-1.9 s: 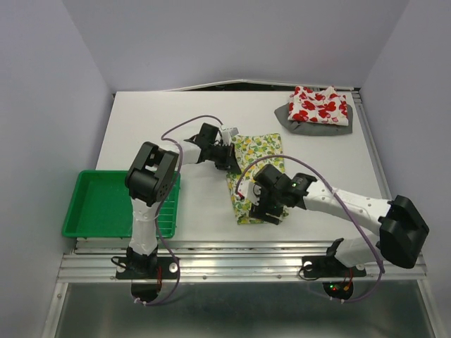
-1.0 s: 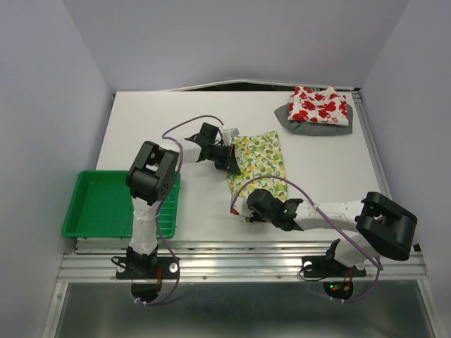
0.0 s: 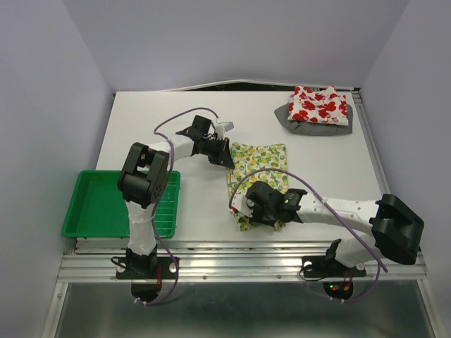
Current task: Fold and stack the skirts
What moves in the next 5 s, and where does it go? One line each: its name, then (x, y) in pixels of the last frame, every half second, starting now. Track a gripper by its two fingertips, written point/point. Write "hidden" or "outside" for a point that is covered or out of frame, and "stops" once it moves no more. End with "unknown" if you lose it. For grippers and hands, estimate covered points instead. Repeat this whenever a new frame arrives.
lemon-print skirt: (258, 185) (257, 186) (257, 185) (257, 176) (256, 170) (254, 166) (252, 162) (251, 161) (248, 160) (243, 159) (241, 159)
robot's left gripper: (235, 167)/(235, 167) (239, 168)/(239, 168) (234, 176)/(234, 176) (232, 177)/(232, 177) (231, 177)/(231, 177) (231, 177)/(231, 177) (229, 176)/(229, 176) (228, 176)/(228, 176) (225, 174)/(225, 174) (216, 167)/(216, 167) (217, 155)/(217, 155)
robot's right gripper: (260, 218)/(260, 218) (259, 219)/(259, 219) (256, 216)/(256, 216) (259, 177)/(259, 177) (263, 161)/(263, 161) (258, 152)/(258, 152) (250, 136)/(264, 122) (276, 144)/(286, 142) (269, 159)/(271, 159) (270, 162)/(270, 162) (269, 144)/(278, 142)

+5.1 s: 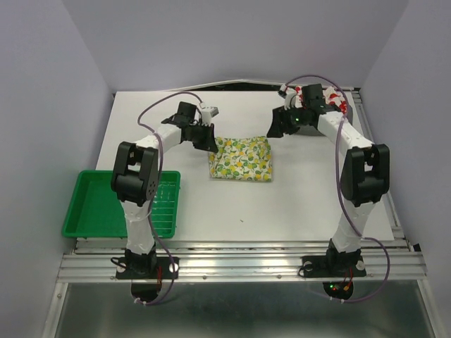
lemon-print skirt: (241, 159) (241, 159) (241, 159) (240, 160) (240, 160) (240, 160) (240, 160) (240, 159) (242, 151) (243, 150) (238, 147)
robot's left gripper: (219, 151)/(219, 151) (220, 154)/(220, 154) (220, 153)/(220, 153) (220, 152)/(220, 152) (220, 153)/(220, 153) (220, 153)/(220, 153) (220, 153)/(220, 153) (220, 152)/(220, 152) (221, 151)/(221, 151) (221, 150)/(221, 150) (208, 146)/(208, 146)
robot's right gripper: (267, 136)/(276, 131) (243, 140)/(253, 132) (242, 148)/(246, 144) (242, 148)/(242, 148) (240, 143)/(241, 142) (237, 146)/(245, 138) (240, 149)/(243, 146) (241, 146)/(241, 146) (238, 134)/(238, 134) (235, 136)/(235, 136) (232, 133)/(232, 133)

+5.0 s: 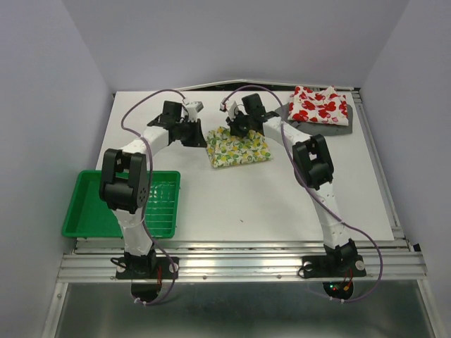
robot's left gripper: (208, 146)/(208, 146) (224, 148)/(224, 148) (220, 146)/(220, 146) (219, 146)/(219, 146) (218, 147)/(218, 147) (230, 132)/(238, 141) (246, 158)/(247, 170) (247, 162)/(247, 162) (246, 156)/(246, 156) stops
robot's right gripper: (232, 133)/(232, 133) (231, 134)/(232, 133) (238, 129)/(247, 124) (235, 143)/(240, 142) (248, 139)/(253, 142) (258, 114)/(268, 119) (273, 136)/(287, 147) (273, 151)/(284, 165) (269, 144)/(277, 159) (251, 141)/(259, 154) (256, 143)/(256, 144)

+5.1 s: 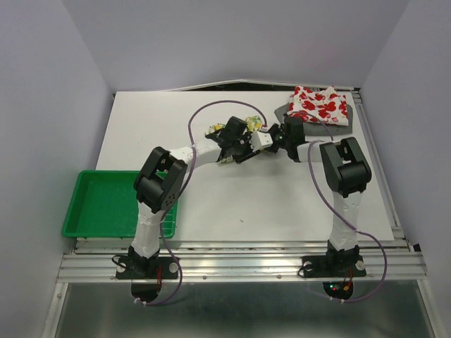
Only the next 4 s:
lemon-print skirt: (237, 139) (252, 123) (269, 106) (283, 90) (298, 89) (312, 88) (316, 104) (318, 106) (320, 107)
robot's left gripper: (247, 151)/(249, 159) (232, 131)/(243, 147) (230, 140)/(241, 156) (230, 141)/(242, 157) (230, 141)/(242, 157) (231, 141)/(242, 157) (231, 141)/(243, 157) (232, 140)/(243, 156) (225, 136)/(238, 151)
robot's right gripper: (255, 141)/(255, 141) (262, 127)/(263, 127) (282, 103)/(283, 103) (291, 87)/(291, 87) (307, 86)/(308, 86) (323, 84)/(324, 85) (328, 106)/(329, 107) (330, 104)/(342, 111) (344, 101)/(362, 109)

